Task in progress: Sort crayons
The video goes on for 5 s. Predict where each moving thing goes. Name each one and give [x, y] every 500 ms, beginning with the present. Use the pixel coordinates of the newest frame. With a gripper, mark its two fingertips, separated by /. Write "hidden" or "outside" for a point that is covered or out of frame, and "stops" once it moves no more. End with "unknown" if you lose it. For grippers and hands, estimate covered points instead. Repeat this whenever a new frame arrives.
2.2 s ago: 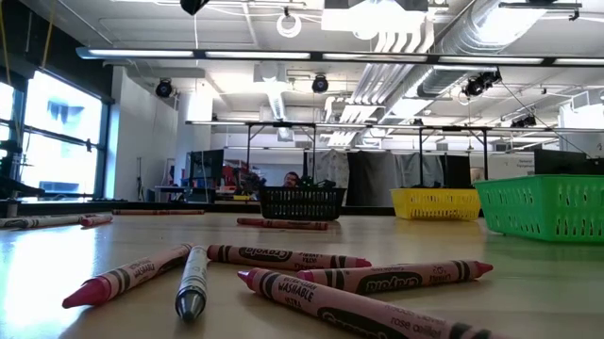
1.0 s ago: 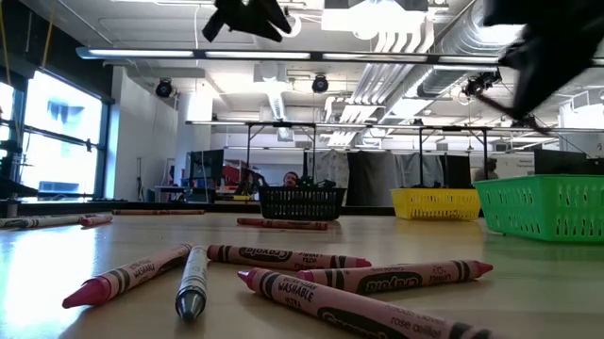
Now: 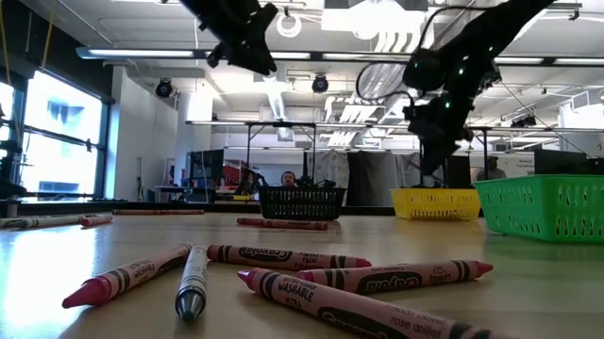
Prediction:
red-orange crayon: [181, 212] [181, 212] [181, 212] [181, 212] [181, 212] [181, 212] [181, 212] [204, 198] [255, 163] [338, 94] [361, 70]
robot's left gripper: [270, 73]/[275, 70] [269, 77]/[274, 73] [217, 115]/[222, 114] [196, 154]/[200, 156] [176, 191]/[181, 195] [182, 205]/[188, 208] [179, 217]/[181, 217] [192, 208]/[192, 208] [255, 163]/[255, 162] [342, 86]/[342, 86] [361, 64]/[361, 64]
robot's right gripper: [426, 175]/[427, 175] [429, 182]/[432, 181] [406, 129]/[409, 131] [401, 106]/[404, 109] [402, 106]/[408, 113] [404, 110]/[411, 117] [404, 110]/[411, 117] [404, 110]/[411, 117] [411, 118]/[419, 124] [385, 84]/[391, 93] [378, 65]/[384, 77]

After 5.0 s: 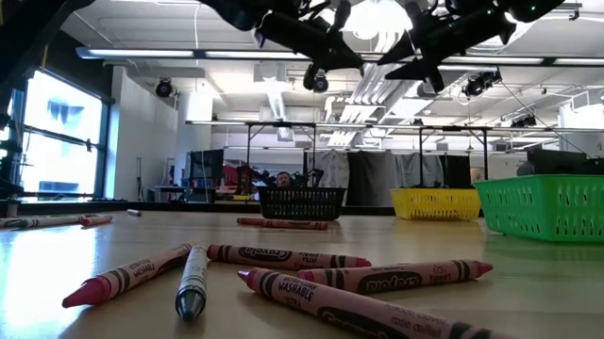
red-orange crayon: [361, 70] [370, 62] [374, 58] [375, 58] [376, 59] [410, 101] [436, 149] hidden hidden hidden hidden
robot's left gripper: [361, 64]/[361, 64] [370, 55]/[370, 55] [374, 52]/[374, 52] [374, 51]/[374, 51] [373, 52]/[374, 51] [369, 58]/[375, 49] [368, 65]/[374, 56] [366, 69]/[370, 60] [231, 143]/[238, 142] [167, 185]/[177, 187] [137, 192]/[150, 193]
robot's right gripper: [378, 65]/[384, 77] [372, 55]/[378, 70] [371, 54]/[376, 67] [372, 58]/[374, 61] [373, 59]/[373, 60] [390, 88]/[390, 88] [444, 157]/[445, 157] [437, 166]/[442, 167] [435, 165]/[441, 167] [432, 163]/[438, 165] [419, 156]/[424, 158]

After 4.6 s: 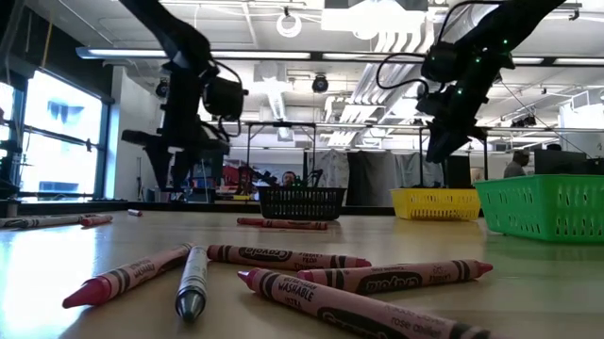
orange crayon: [134, 213] [134, 213] [134, 213] [134, 213] [149, 197] [165, 181] [223, 118] [299, 76] [342, 71] [354, 68] [354, 67]
robot's left gripper: [164, 189]/[175, 191] [145, 197]/[158, 197] [134, 202]/[146, 202] [130, 201]/[142, 202] [128, 220]/[139, 221] [146, 206]/[146, 206] [243, 105]/[243, 105] [297, 78]/[297, 77] [350, 69]/[350, 69] [352, 64]/[352, 64] [353, 62]/[353, 62]
robot's right gripper: [429, 162]/[434, 164] [419, 155]/[423, 157] [423, 156]/[428, 158] [418, 153]/[423, 155] [418, 153]/[423, 155] [409, 130]/[413, 132] [404, 88]/[408, 92] [390, 75]/[393, 81] [375, 61]/[379, 68] [360, 60]/[366, 69] [350, 62]/[355, 72]

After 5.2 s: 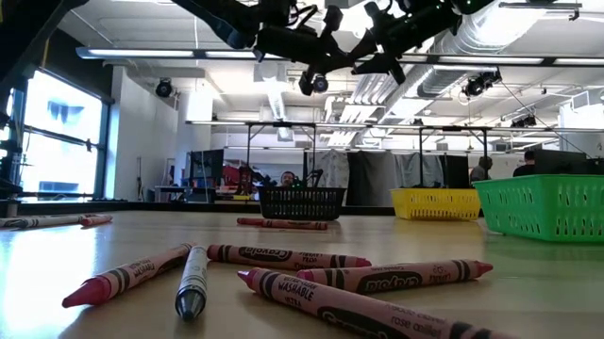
orange crayon: [68, 217] [68, 217] [68, 217] [68, 217] [68, 217] [68, 217] [68, 217] [68, 217] [68, 217] [91, 204] [208, 133]
robot's left gripper: [354, 62]/[354, 62] [354, 62]/[354, 62] [352, 69]/[355, 64] [350, 91]/[355, 82] [328, 93]/[331, 87] [209, 105]/[215, 103] [105, 134]/[112, 136] [55, 197]/[62, 200] [50, 225]/[57, 228] [65, 218]/[65, 218] [227, 131]/[227, 131]
robot's right gripper: [346, 62]/[351, 72] [350, 69]/[350, 69] [360, 76]/[360, 76] [433, 134]/[433, 134] [441, 180]/[442, 180] [436, 182]/[443, 184] [425, 176]/[431, 180] [413, 168]/[420, 174] [405, 165]/[411, 172] [385, 143]/[390, 151] [363, 87]/[367, 94]

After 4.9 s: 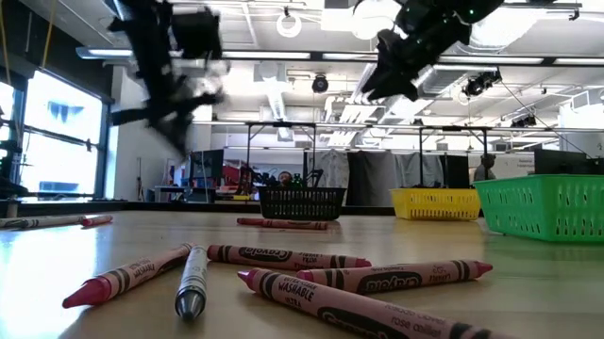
orange crayon: [183, 154] [291, 62] [322, 38] [327, 31] [327, 32] [328, 34] [389, 99] hidden hidden hidden hidden
robot's left gripper: [186, 159]/[186, 159] [289, 54]/[289, 54] [319, 36]/[319, 36] [328, 26]/[328, 26] [331, 27]/[331, 27] [327, 32]/[329, 28] [322, 49]/[328, 40] [324, 48]/[329, 39] [309, 68]/[315, 61] [159, 117]/[166, 116] [70, 153]/[79, 155]
robot's right gripper: [363, 93]/[367, 100] [344, 44]/[346, 53] [333, 29]/[335, 39] [325, 25]/[328, 35] [320, 38]/[322, 42] [324, 43]/[324, 44] [388, 112]/[389, 112] [431, 179]/[431, 179] [428, 182]/[435, 186] [403, 148]/[409, 152] [397, 145]/[402, 149]

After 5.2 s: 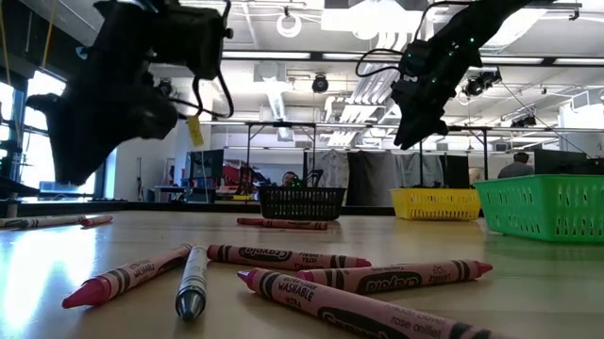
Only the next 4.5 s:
gray crayon: [57, 221] [57, 221] [57, 221] [57, 221] [57, 221] [57, 221] [124, 192] [235, 144] [283, 149] hidden
robot's left gripper: [63, 182]/[75, 184] [58, 212]/[72, 215] [58, 216]/[72, 219] [61, 214]/[76, 218] [42, 217]/[57, 221] [38, 233]/[43, 234] [102, 198]/[102, 198] [240, 142]/[240, 142] [283, 158]/[283, 158] [296, 149]/[299, 147]
robot's right gripper: [397, 145]/[402, 149] [402, 147]/[407, 152] [404, 147]/[409, 152] [403, 147]/[408, 152] [403, 147]/[408, 152] [403, 147]/[408, 152] [402, 147]/[408, 152] [398, 133]/[404, 139] [386, 118]/[393, 125] [384, 116]/[390, 123]

